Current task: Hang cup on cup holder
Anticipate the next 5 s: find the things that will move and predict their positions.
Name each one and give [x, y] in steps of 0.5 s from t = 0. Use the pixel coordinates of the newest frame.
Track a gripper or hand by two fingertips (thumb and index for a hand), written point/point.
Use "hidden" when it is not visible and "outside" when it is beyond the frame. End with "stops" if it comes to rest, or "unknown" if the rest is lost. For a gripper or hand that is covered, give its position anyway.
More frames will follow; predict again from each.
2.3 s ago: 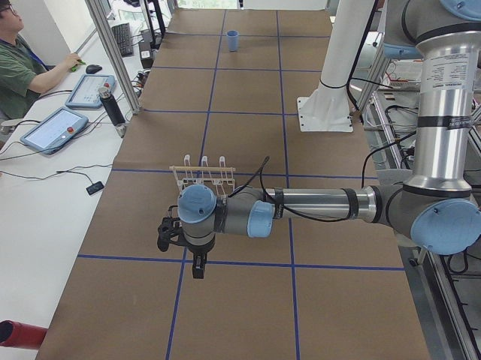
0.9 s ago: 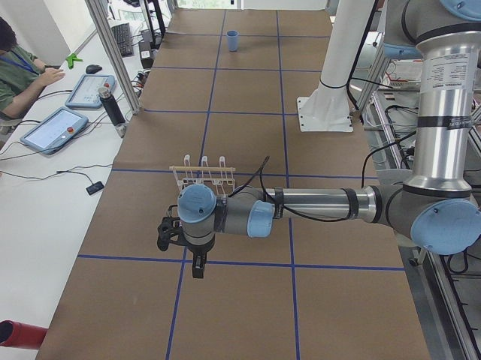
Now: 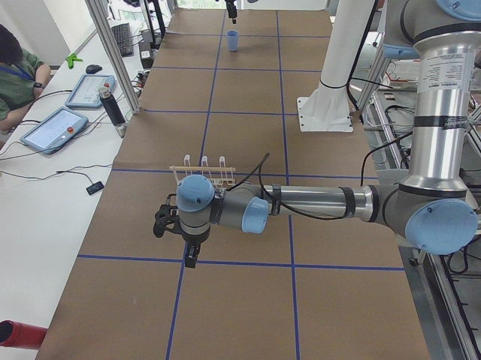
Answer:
light blue cup: [232, 40] [232, 40] [232, 40] [232, 40] [231, 40] [228, 36] [223, 34] [218, 36] [226, 38] [239, 34] [252, 30]
human hand on the right: [37, 83]/[41, 88] [36, 84]/[40, 88] [36, 84]/[39, 89] [35, 84]/[39, 89] [37, 83]/[41, 87] [42, 80]/[47, 83] [48, 77]/[54, 77] [51, 75]/[57, 74] [49, 76]/[55, 75] [47, 77]/[52, 78] [45, 78]/[49, 82]
robot's left gripper: [193, 262]/[199, 235] [192, 260]/[199, 234] [192, 259]/[200, 233] [192, 259]/[199, 232] [192, 258]/[199, 232] [191, 257]/[199, 231] [180, 238]/[189, 213] [174, 199]/[178, 175] [184, 159]/[185, 134] [204, 105]/[201, 81] [234, 65]/[228, 43]
robot's right gripper: [234, 25]/[230, 20] [236, 31]/[232, 26] [235, 34]/[232, 29] [233, 37]/[231, 32] [233, 38]/[232, 35] [231, 35]/[230, 35] [223, 29]/[223, 29] [219, 33]/[219, 33] [226, 40]/[226, 40] [239, 36]/[239, 37] [254, 34]/[254, 35]

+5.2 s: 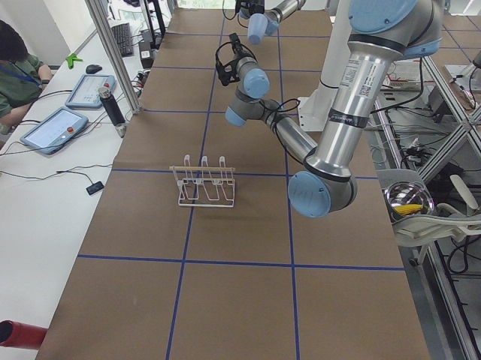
light blue cup: [257, 29] [262, 27] [266, 26] [271, 25] [271, 24] [271, 24] [272, 24] [272, 24] [273, 24] hidden hidden
robot's left gripper: [243, 57]/[236, 36] [258, 50]/[250, 30] [264, 46]/[256, 27] [269, 44]/[262, 25] [273, 41]/[266, 22] [274, 42]/[266, 23] [274, 39]/[268, 24] [275, 39]/[270, 25] [272, 43]/[267, 29] [249, 58]/[244, 43] [232, 71]/[229, 55]
robot's right gripper: [259, 33]/[259, 34] [268, 32]/[267, 33] [268, 32]/[268, 33] [268, 33]/[268, 34] [268, 33]/[267, 34] [268, 33]/[268, 34] [269, 33]/[268, 34] [271, 21]/[267, 38] [257, 16]/[254, 32] [229, 4]/[227, 15] [221, 2]/[216, 4]

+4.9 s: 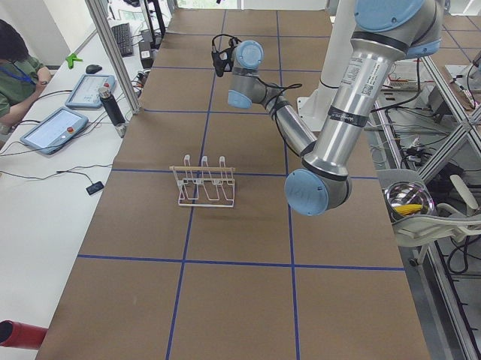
light blue cup: hidden hidden [204, 103] [204, 113] [202, 128] [195, 136] [189, 142] [187, 146] [185, 151] [185, 156] [185, 161]
robot's left gripper: [235, 70]/[231, 54] [221, 80]/[220, 64] [209, 98]/[209, 84] [204, 118]/[207, 105] [201, 129]/[205, 119] [192, 137]/[196, 127] [186, 140]/[191, 130] [184, 145]/[189, 135] [183, 149]/[188, 139] [182, 154]/[186, 144] [181, 162]/[186, 151]
robot's right gripper: [221, 3]/[217, 5] [218, 2]/outside [220, 4]/outside [223, 7]/outside [227, 5]/outside stops

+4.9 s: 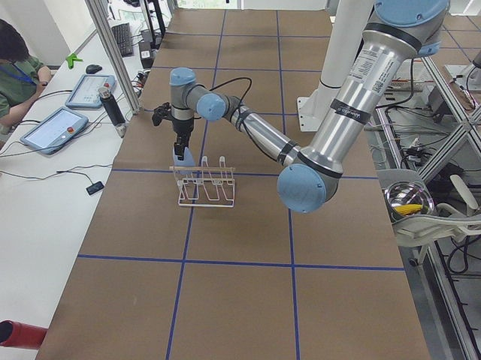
robot's left gripper: [181, 161]/[186, 150] [180, 163]/[186, 149] [179, 150]/[186, 135] [180, 155]/[187, 138] [181, 213]/[188, 190] [192, 248]/[195, 223] [206, 273]/[206, 246] [207, 275]/[208, 248] stops
robot's right gripper: [228, 6]/outside [228, 6]/outside [229, 4]/outside [230, 3]/outside [233, 5]/outside [238, 5]/outside [241, 5]/outside stops

